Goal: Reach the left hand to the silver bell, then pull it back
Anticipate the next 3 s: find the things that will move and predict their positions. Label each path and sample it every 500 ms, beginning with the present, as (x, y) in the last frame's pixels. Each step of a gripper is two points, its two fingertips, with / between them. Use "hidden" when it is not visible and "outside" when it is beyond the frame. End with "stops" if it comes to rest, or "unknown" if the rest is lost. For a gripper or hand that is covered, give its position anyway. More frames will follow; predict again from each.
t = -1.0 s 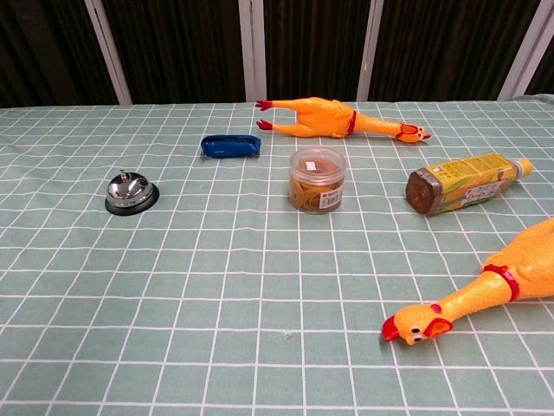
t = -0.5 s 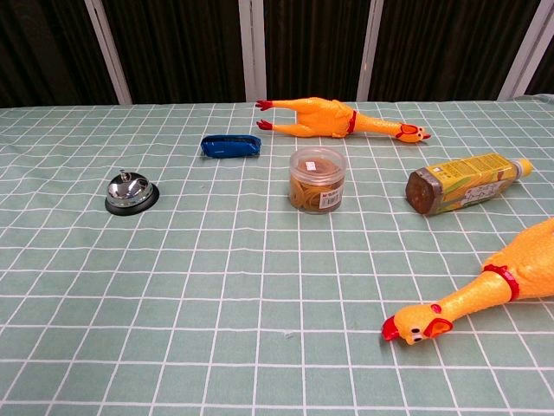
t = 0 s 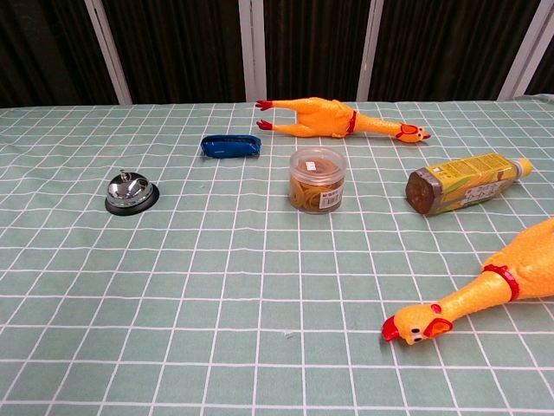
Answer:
gripper with orange fingertips: outside outside (62, 183)/(105, 126) (100, 204)/(137, 151) (100, 214)/(136, 160) (102, 173)/(135, 120) outside

